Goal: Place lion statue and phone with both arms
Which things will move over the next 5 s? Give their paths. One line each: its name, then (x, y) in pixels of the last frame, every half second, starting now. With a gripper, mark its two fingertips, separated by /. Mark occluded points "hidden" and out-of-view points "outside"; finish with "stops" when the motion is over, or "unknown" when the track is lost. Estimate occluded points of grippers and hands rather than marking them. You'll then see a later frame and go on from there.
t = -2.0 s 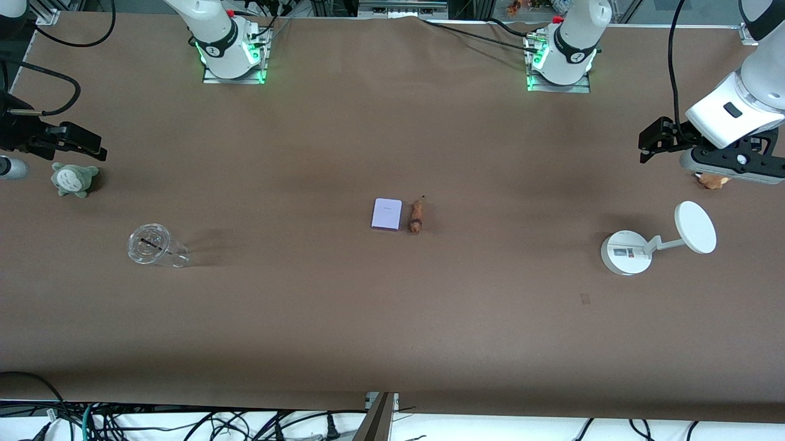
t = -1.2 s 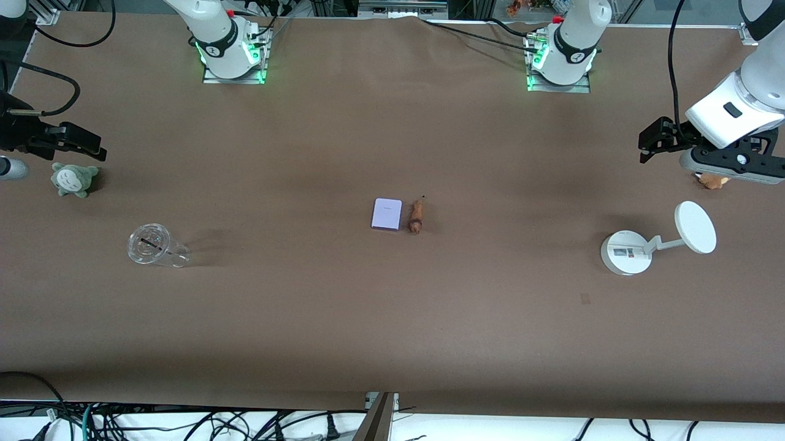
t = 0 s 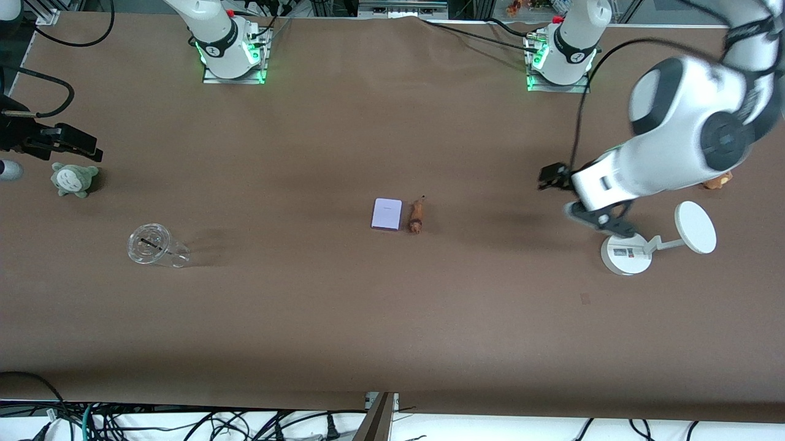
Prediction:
small brown lion statue: (417, 217) (417, 217) hidden hidden hidden hidden hidden hidden hidden hidden (589, 241)
robot's left gripper: (542, 185)/(578, 201) (458, 211)/(492, 225) (412, 211)/(445, 218) (400, 215)/(430, 221) (410, 215)/(422, 217) (446, 194)/(460, 197) (533, 216)/(548, 220) (583, 241)/(597, 242) (574, 241)/(587, 242) (575, 244)/(587, 245) (578, 244)/(596, 247)
robot's right gripper: (51, 155)/(98, 157) (51, 155)/(98, 157) (51, 156)/(98, 157) (59, 162)/(105, 163) (73, 171)/(117, 173) (129, 192)/(172, 194) (241, 219)/(279, 223) (325, 218)/(358, 224) (360, 206)/(391, 211) (370, 201)/(401, 205) (371, 204)/(401, 208)

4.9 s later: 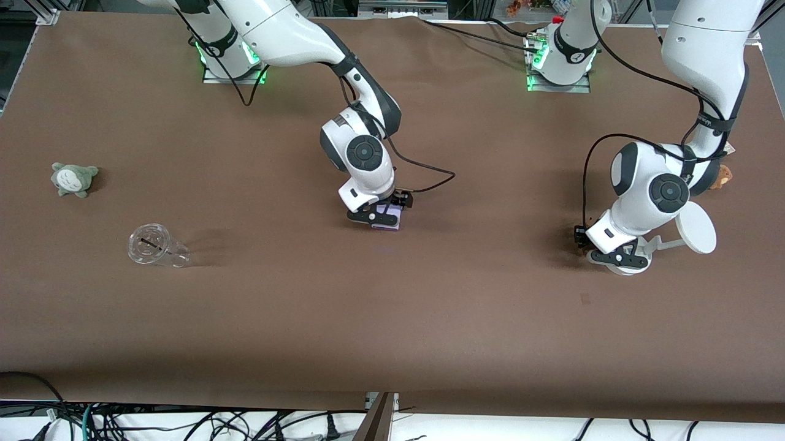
lavender folded phone: (388, 214) (388, 214) (388, 214) (379, 221) (336, 240) (266, 255) (252, 255) (238, 255) (230, 255) stops
robot's left gripper: (580, 245)/(594, 247) (575, 243)/(609, 248) (597, 220)/(637, 226) (648, 193)/(700, 199) (662, 189)/(716, 193) (677, 184)/(731, 187) (669, 173)/(723, 176) stops
robot's right gripper: (370, 202)/(401, 207) (374, 208)/(404, 212) (372, 210)/(402, 214) (371, 217)/(397, 221) (320, 234)/(348, 236) (238, 247)/(268, 247) (215, 247)/(243, 248) (213, 251)/(241, 252) (215, 252)/(243, 252) (206, 259)/(240, 258) (165, 252)/(207, 249)

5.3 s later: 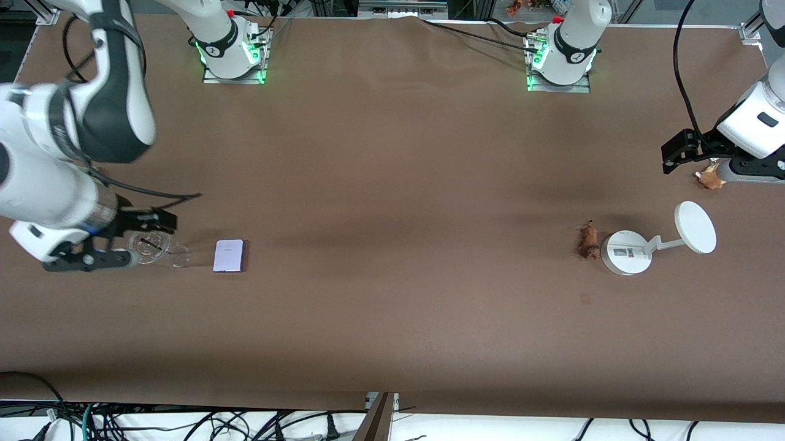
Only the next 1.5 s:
robot's right gripper: (125, 232)/(170, 230) (82, 196)/(131, 195) (57, 157)/(105, 156) (54, 144)/(104, 143)

